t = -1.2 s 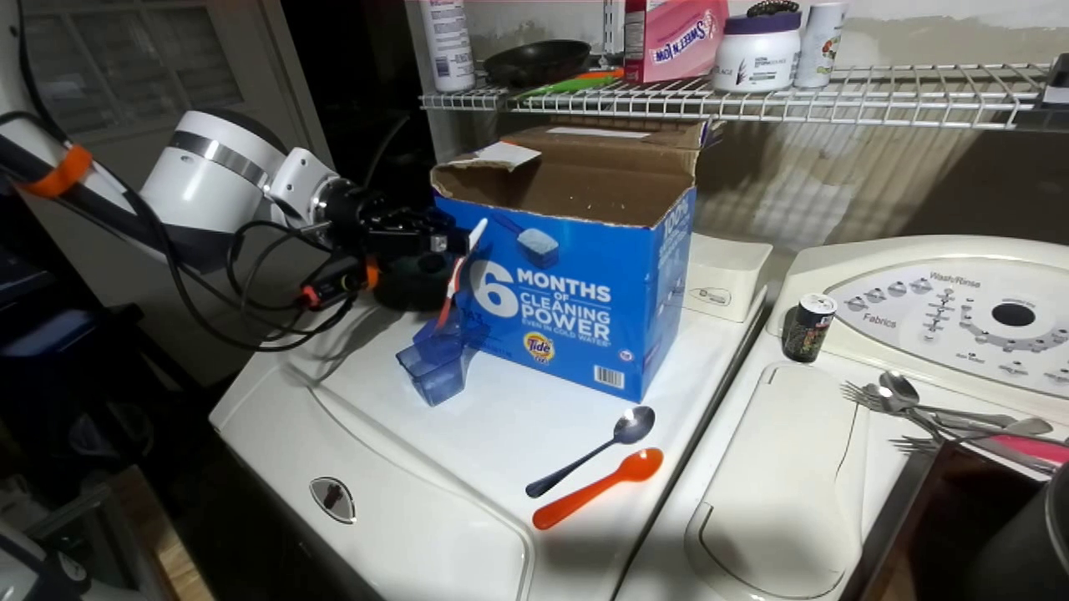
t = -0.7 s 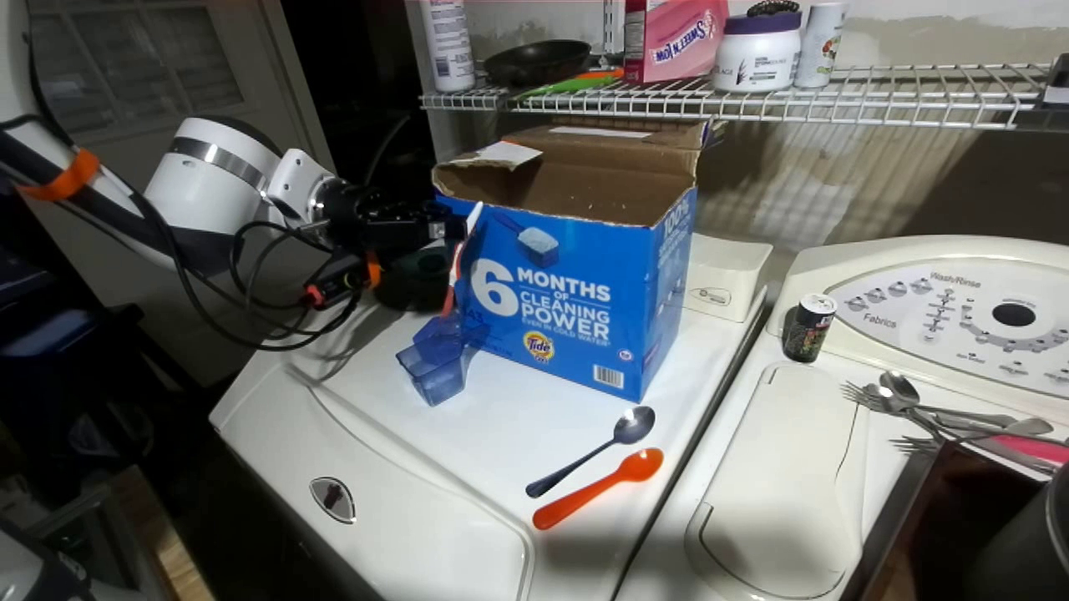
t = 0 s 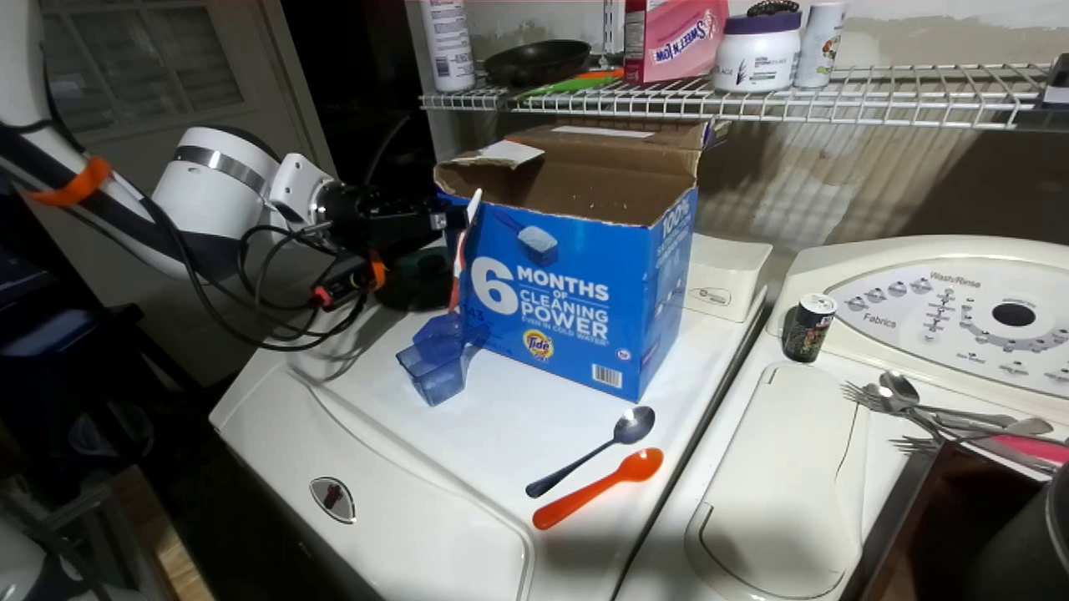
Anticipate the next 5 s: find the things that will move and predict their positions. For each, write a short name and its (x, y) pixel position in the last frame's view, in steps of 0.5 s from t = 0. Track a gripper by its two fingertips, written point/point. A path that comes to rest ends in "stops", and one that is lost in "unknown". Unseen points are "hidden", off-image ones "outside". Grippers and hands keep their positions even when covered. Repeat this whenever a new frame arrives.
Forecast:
red and white toothbrush: (463, 250) (468, 266) (481, 298) (491, 329) (500, 351) (506, 367) (508, 382) (505, 394) (501, 408) (502, 413) (503, 417)
gripper: (467, 216)/(473, 213) (472, 230)/(480, 226) (497, 269)/(506, 264) (511, 317)/(520, 312) (530, 344)/(538, 338) (542, 363)/(548, 357) (542, 378)/(546, 371) (541, 389)/(543, 382) (540, 405)/(541, 398) (536, 413)/(543, 392) (531, 411)/(545, 383)

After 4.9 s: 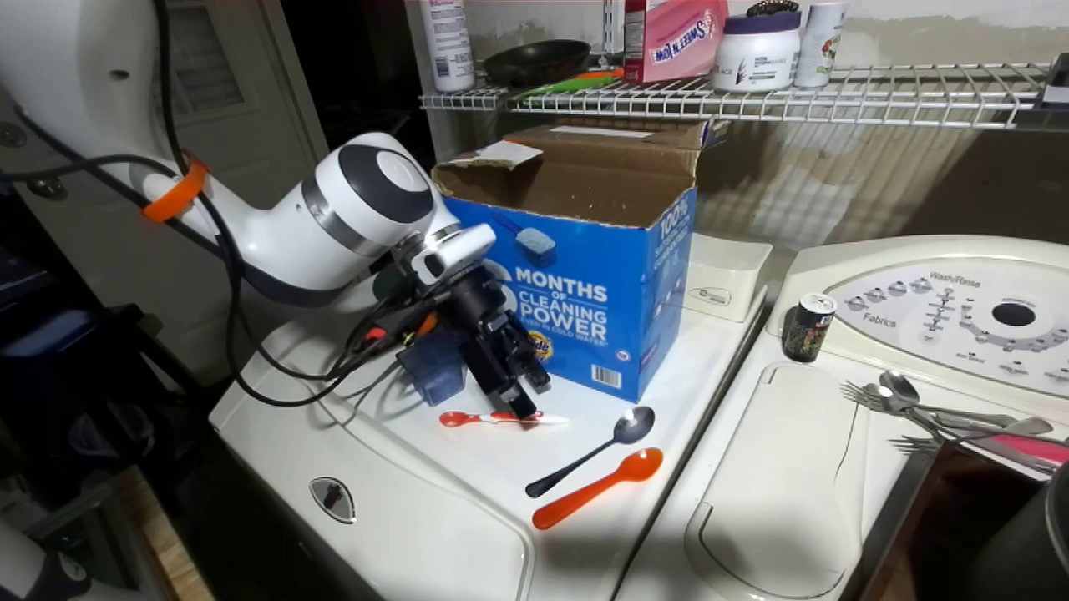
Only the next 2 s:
gripper: (530, 412)/(544, 384) (534, 374)/(556, 348) (498, 339)/(534, 307) (442, 321)/(504, 293) (437, 308)/(503, 281)

